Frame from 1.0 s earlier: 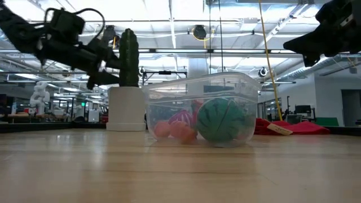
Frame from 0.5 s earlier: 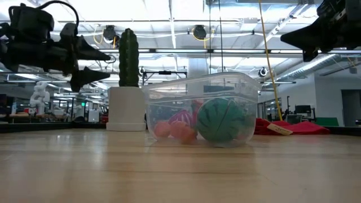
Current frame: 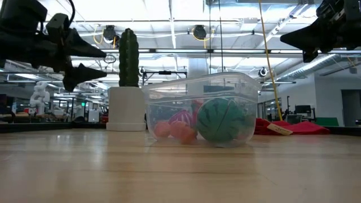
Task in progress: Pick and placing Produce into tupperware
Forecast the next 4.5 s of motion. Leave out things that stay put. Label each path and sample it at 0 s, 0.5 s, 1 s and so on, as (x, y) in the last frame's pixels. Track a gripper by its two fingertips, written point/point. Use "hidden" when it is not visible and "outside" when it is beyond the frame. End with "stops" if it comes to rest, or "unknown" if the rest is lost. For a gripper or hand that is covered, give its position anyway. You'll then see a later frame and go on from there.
robot's left gripper: (108, 74)/(107, 55) (105, 72)/(105, 54) (108, 62)/(102, 41) (104, 56)/(96, 34) (102, 73)/(97, 52) stops
robot's right gripper: (282, 38)/(282, 38) (282, 38)/(282, 38) (283, 36)/(283, 36) (282, 31)/(282, 31) (283, 43)/(283, 43) stops

